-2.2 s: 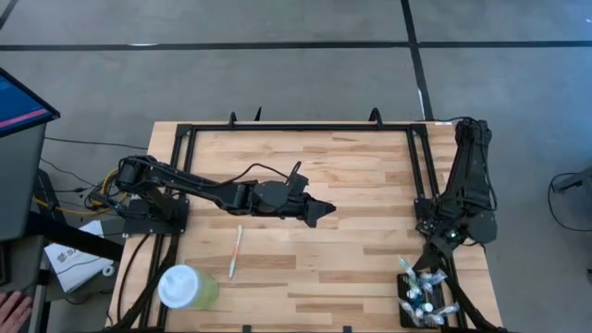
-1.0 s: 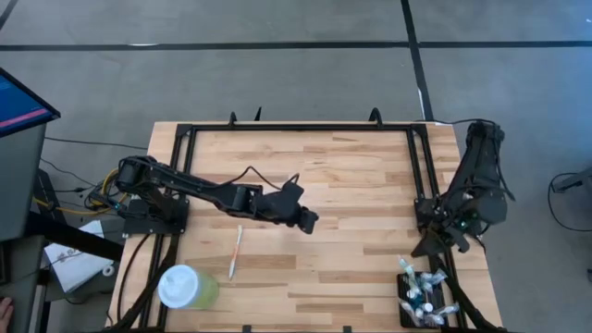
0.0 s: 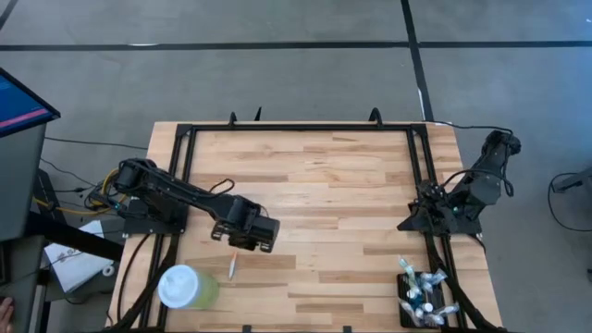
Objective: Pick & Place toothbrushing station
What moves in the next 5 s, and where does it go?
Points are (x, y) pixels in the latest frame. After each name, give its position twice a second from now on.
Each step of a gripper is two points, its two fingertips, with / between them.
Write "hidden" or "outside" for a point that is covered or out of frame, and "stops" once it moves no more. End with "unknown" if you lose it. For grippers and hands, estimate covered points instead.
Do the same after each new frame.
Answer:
wrapped orange and white toothbrush: (236, 253) (236, 253) (236, 253) (236, 253) (237, 253) (245, 251) (259, 238) (290, 209) (321, 197) (352, 190) (371, 212)
robot's left gripper: (247, 248)/(248, 248) (231, 253)/(244, 256) (227, 253)/(242, 256) (227, 253)/(242, 256) (236, 253)/(248, 255) (242, 256)/(244, 256) (254, 244)/(254, 244) (289, 216)/(289, 216) (315, 187)/(315, 187) (352, 191)/(352, 191) (373, 215)/(373, 215)
robot's right gripper: (397, 229)/(397, 229) (395, 224)/(395, 224) (394, 223)/(394, 223) (390, 216)/(390, 216) (389, 214)/(389, 214) (389, 214)/(389, 214) (389, 214)/(389, 214) (392, 213)/(389, 212) (392, 216)/(385, 210) (388, 214)/(382, 209) (393, 214)/(385, 209)

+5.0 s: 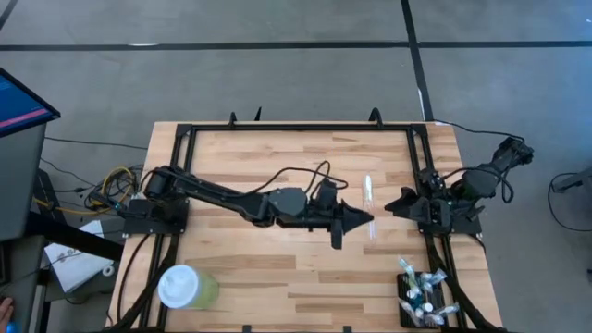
wrapped orange and white toothbrush: (371, 212) (368, 229) (363, 229) (361, 228) (360, 219) (360, 219) (359, 220) (360, 221) stops
robot's left gripper: (373, 215)/(373, 215) (369, 238)/(370, 239) (365, 232)/(365, 232) (364, 232)/(364, 232) (361, 221)/(361, 221) (361, 221)/(361, 221) (360, 222)/(361, 222) (362, 224)/(362, 224) (361, 229)/(361, 229) stops
robot's right gripper: (393, 214)/(385, 209) (416, 233)/(403, 230) (411, 224)/(405, 215) (383, 222)/(380, 211) (362, 217)/(362, 208) (357, 209)/(358, 200) (358, 207)/(358, 204) (361, 212)/(361, 210) (364, 217)/(364, 214) (362, 215)/(362, 212) (359, 216)/(359, 213)

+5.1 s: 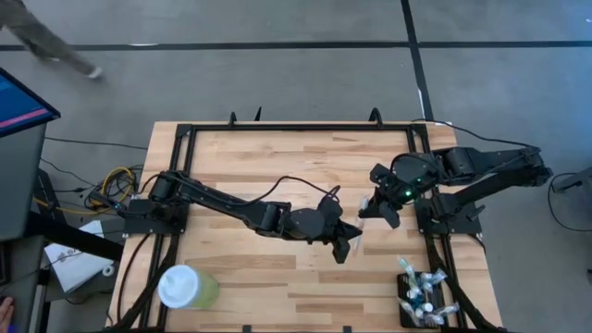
wrapped orange and white toothbrush: (360, 226) (366, 223) (374, 222) (391, 229) (415, 257) (433, 295) (440, 320) (435, 321) (428, 319) (423, 319) (420, 320)
robot's left gripper: (361, 230)/(361, 231) (360, 232)/(361, 234) (357, 228)/(365, 240) (357, 229)/(365, 239) (359, 233)/(363, 240) (348, 268)/(348, 268) (348, 268)/(348, 268) (347, 270)/(347, 270) stops
robot's right gripper: (359, 216)/(359, 213) (361, 217)/(361, 216) (371, 210)/(371, 210) (386, 226)/(386, 226) (422, 254)/(422, 254) (436, 285)/(436, 284) (450, 324)/(449, 324) outside/(443, 331) (431, 324)/(431, 323) (429, 328)/(428, 327) (427, 327)/(426, 326)

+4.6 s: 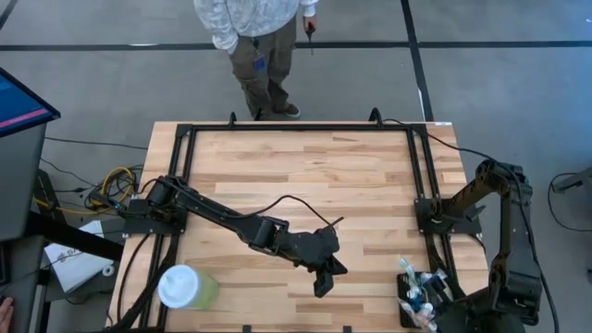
robot's right gripper: (428, 328)/(428, 327) (427, 327)/(426, 326) (422, 329)/(421, 328) (421, 327)/(421, 325) (420, 331)/(419, 327) (425, 331)/(421, 319) outside/(423, 315) (427, 324)/(426, 319) (429, 331)/(429, 331) (430, 331)/(430, 331) outside

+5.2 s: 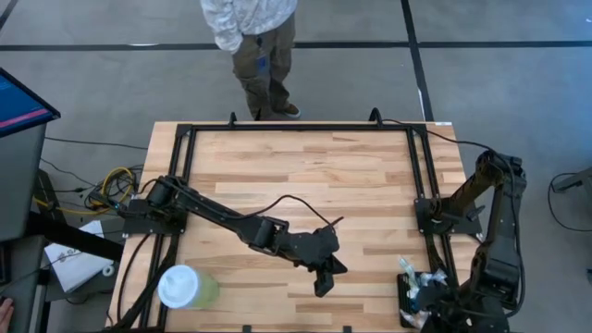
robot's left gripper: (347, 270)/(347, 271) (347, 271)/(347, 271) (346, 270)/(346, 271) (346, 270)/(346, 270) (346, 270)/(346, 270) (346, 270)/(346, 270) (346, 272)/(346, 272) (342, 278)/(342, 279) (331, 278)/(331, 278) (297, 242)/(297, 242) (291, 228)/(291, 228)
robot's right gripper: (422, 331)/(422, 331) (417, 327)/(417, 327) (421, 319)/(421, 319) (420, 321)/(420, 321) (421, 319)/(421, 319) (416, 311)/(416, 311) (401, 317)/(401, 317) (382, 316)/(382, 316) (365, 304)/(365, 304) (350, 287)/(350, 287) (331, 251)/(331, 251)

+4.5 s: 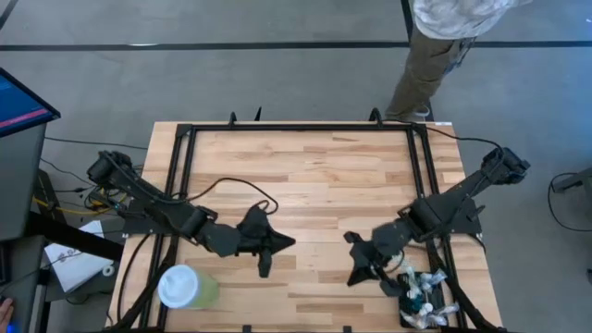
robot's left gripper: (297, 242)/(297, 242) (291, 228)/(291, 228) (292, 194)/(292, 194) (279, 170)/(279, 170) (278, 161)/(278, 161) (277, 152)/(277, 153) (277, 151)/(277, 151) (277, 151)/(277, 151) (275, 149)/(275, 150) (250, 156)/(250, 156) (227, 169)/(227, 169)
robot's right gripper: (350, 287)/(350, 287) (331, 251)/(331, 251) (328, 202)/(328, 202) (321, 187)/(321, 187) (341, 182)/(341, 182) (355, 191)/(355, 191) (366, 197)/(366, 197) stops

